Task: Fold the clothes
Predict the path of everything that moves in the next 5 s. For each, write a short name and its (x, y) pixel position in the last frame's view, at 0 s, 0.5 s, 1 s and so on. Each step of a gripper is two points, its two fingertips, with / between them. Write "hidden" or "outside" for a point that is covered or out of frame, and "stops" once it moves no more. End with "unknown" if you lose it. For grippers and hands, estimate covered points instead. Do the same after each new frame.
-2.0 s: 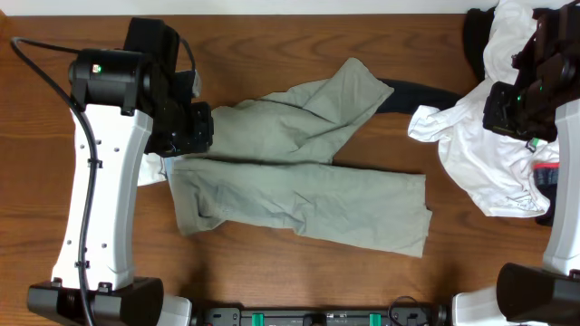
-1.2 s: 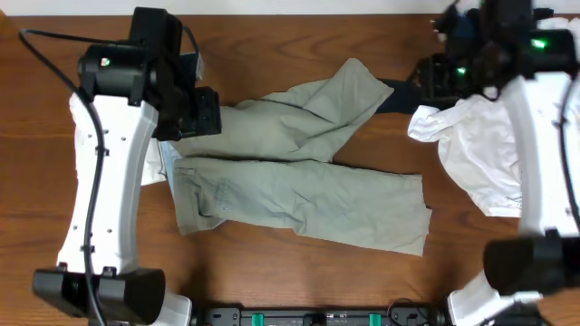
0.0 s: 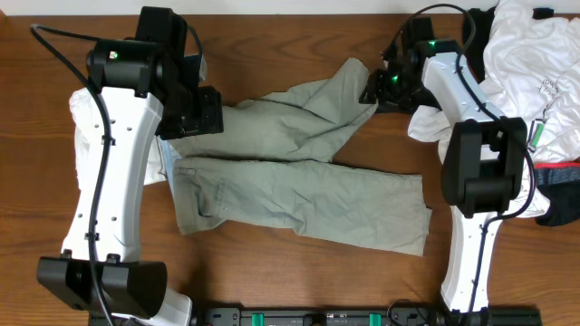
olive green shorts: (297, 166) (297, 166) (297, 166) (314, 149) (345, 136) (352, 133) stops
robot's left gripper: (193, 130)/(222, 126) (193, 129)/(222, 126) (193, 129)/(222, 126) (193, 129)/(222, 126) (194, 127)/(222, 124) (196, 119)/(230, 115) (220, 126)/(249, 124) (234, 132)/(257, 130) (210, 117)/(236, 115) (226, 127)/(249, 123) (243, 134)/(244, 133)
robot's right gripper: (360, 100)/(377, 105) (364, 106)/(375, 110) (364, 106)/(365, 107) (380, 56)/(380, 56) (437, 73)/(438, 73) (436, 92)/(451, 100) (450, 80)/(466, 89) (449, 85)/(466, 94) stops

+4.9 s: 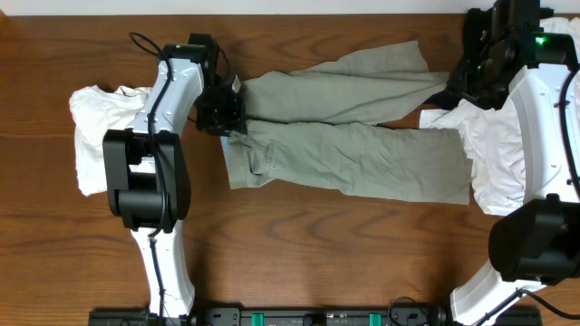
olive green shorts: (352, 133) (350, 136) (345, 138) (344, 139) (345, 139) (349, 138) (358, 140) (348, 152) (337, 164) stops
robot's left gripper: (238, 133)/(245, 132) (241, 166)/(241, 165) (269, 218)/(283, 221) (226, 143)/(257, 143) (223, 163)/(250, 155) (261, 176)/(262, 175) (279, 239)/(281, 240) (247, 261)/(252, 262) (241, 262)/(253, 265) (249, 251)/(261, 253) (253, 246)/(264, 249)
robot's right gripper: (449, 87)/(465, 95) (448, 86)/(464, 94) (448, 86)/(464, 95) (447, 93)/(464, 101) (447, 94)/(464, 102) (447, 94)/(464, 102) (448, 121)/(466, 128) (453, 132)/(479, 141) (440, 180)/(466, 187) (459, 189)/(484, 199) (449, 191)/(472, 201)

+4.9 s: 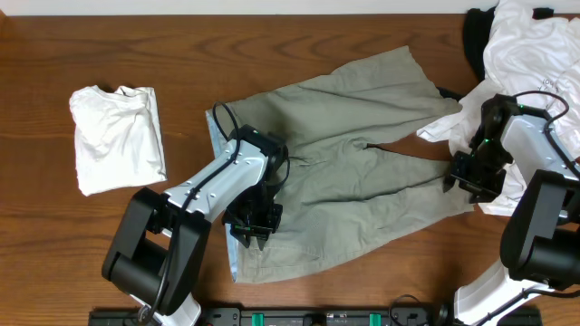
robot's left gripper: (252, 247)/(264, 249) (253, 246)/(264, 249) (252, 247)/(264, 249) (252, 247)/(264, 249) (253, 240)/(257, 241) (236, 226)/(257, 226) (237, 261)/(257, 261) (247, 271)/(266, 271) (257, 272)/(263, 272) (254, 279)/(264, 279) (259, 283)/(260, 283)
robot's right gripper: (447, 191)/(470, 201) (461, 196)/(484, 208) (450, 196)/(473, 207) (459, 199)/(464, 202) (479, 181)/(479, 181) stops

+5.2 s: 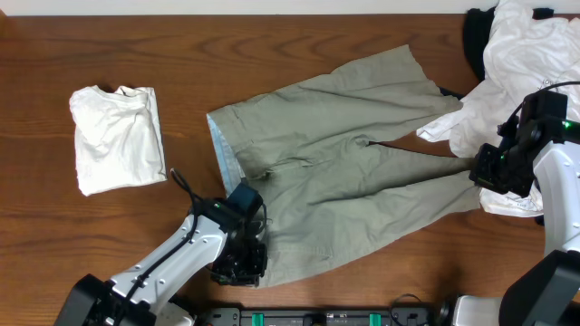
olive green shorts: (338, 166) (341, 158) (336, 152) (333, 148) (310, 132) (310, 135) (310, 135) (307, 137) (285, 144) stops
robot's left gripper: (259, 285)/(260, 285) (253, 241)/(254, 241) (199, 198)/(200, 198) (194, 136)/(195, 136) (180, 105)/(183, 104) (178, 129)/(192, 123) (205, 154)/(220, 149) (235, 178)/(248, 175) (201, 181)/(213, 177) stops
robot's right gripper: (479, 182)/(479, 182) (488, 174)/(488, 174) (492, 166)/(492, 166) (456, 109)/(456, 109) (415, 68)/(421, 70) (396, 90)/(421, 98) (403, 119)/(427, 124) (402, 122)/(433, 128) (401, 112)/(434, 117) (384, 119)/(411, 125) (369, 122)/(391, 126)

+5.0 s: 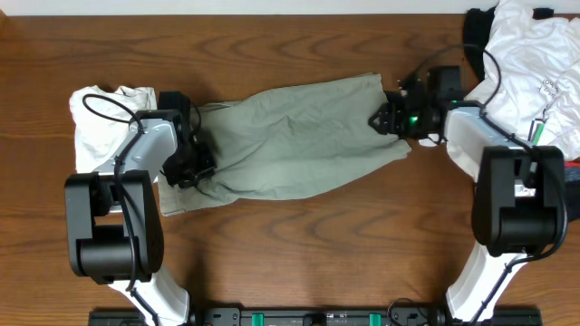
olive green shorts: (283, 144) (281, 146) (335, 136) (312, 141) (288, 146) (267, 144) (252, 142) stops
robot's left gripper: (198, 181)/(210, 176) (199, 180)/(211, 175) (200, 153)/(214, 147) (167, 161)/(181, 153) (155, 164)/(169, 155) (155, 165)/(169, 157) (155, 165)/(169, 157) (159, 162)/(173, 153) (194, 142)/(217, 134) (196, 153)/(218, 146) (198, 165)/(219, 158)
robot's right gripper: (369, 122)/(391, 126) (371, 134)/(371, 134) (436, 112)/(436, 112) (387, 106)/(387, 106) (281, 125)/(281, 125) (251, 134)/(251, 134) (213, 158)/(223, 149) (262, 137)/(272, 131) (302, 139)/(315, 136) stops

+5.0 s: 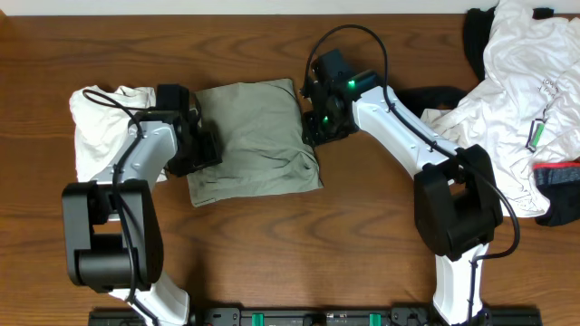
olive green shorts: (250, 141) (255, 141) (244, 156) (225, 175) (218, 182) (219, 183) (224, 186) (241, 191) (246, 189) (250, 187) (254, 186)
robot's left gripper: (198, 165)/(219, 158) (219, 158)/(220, 158) (194, 171)/(195, 170) (171, 195)/(172, 195) (165, 204)/(175, 199) (163, 206)/(175, 200) (162, 210)/(185, 199) (161, 179)/(186, 166) (181, 218)/(210, 201) (211, 236)/(234, 218) (223, 229)/(241, 210)
robot's right gripper: (304, 140)/(318, 137) (304, 140)/(318, 137) (306, 142)/(320, 138) (307, 144)/(321, 141) (284, 159)/(298, 153) (242, 144)/(252, 135) (251, 161)/(261, 154) (290, 183)/(299, 180) (289, 172)/(299, 170) (279, 148)/(290, 145) (281, 137)/(293, 133)

